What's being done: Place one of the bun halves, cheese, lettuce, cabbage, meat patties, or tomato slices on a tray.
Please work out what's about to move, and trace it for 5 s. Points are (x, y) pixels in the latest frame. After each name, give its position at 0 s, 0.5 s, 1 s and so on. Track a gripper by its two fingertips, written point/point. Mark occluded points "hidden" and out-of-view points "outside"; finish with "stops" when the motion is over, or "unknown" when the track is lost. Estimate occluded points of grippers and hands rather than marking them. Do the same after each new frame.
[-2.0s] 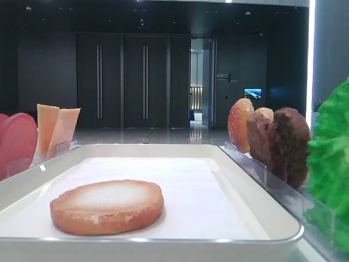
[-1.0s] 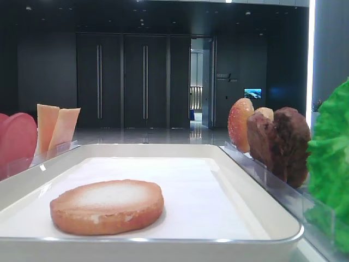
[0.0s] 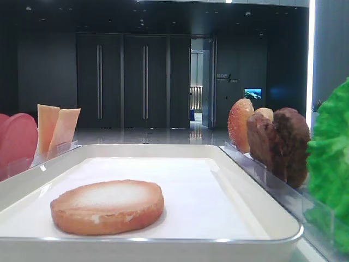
green lettuce leaf: (342, 152) (342, 152) (342, 152) (342, 152) (342, 152) (342, 152) (342, 152) (342, 151) (341, 148) (345, 144) (322, 75)
robot's right gripper: outside outside outside outside (324, 29)/outside (318, 70)/outside (322, 99)/outside (312, 98)/outside outside outside (339, 14)/(341, 14)

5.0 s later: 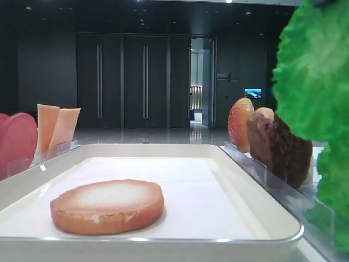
green lettuce leaf: (320, 69) (221, 28) (117, 32) (53, 69) (48, 101) (73, 121) (67, 136) (57, 143) (72, 158) (87, 173) (103, 188)
toasted bottom bun half: (107, 207) (107, 207) (107, 207) (107, 207) (107, 207) (107, 207) (107, 207) (106, 207) (110, 206) (113, 206) (117, 206)
robot's right gripper: (333, 4)/(335, 5) outside outside (47, 23)/(49, 24) (55, 57)/(57, 58) (88, 81)/(89, 82) (82, 92)/(83, 94) (87, 110)/(88, 112) (105, 131)/(107, 132) (123, 142)/(124, 143) (102, 127)/(148, 159)

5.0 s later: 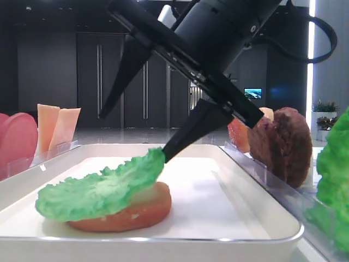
robot's right gripper: (102, 127)/(148, 159) (122, 113)/(176, 145) (184, 58)/(237, 76) (256, 37)/(309, 39) outside outside outside outside outside outside outside

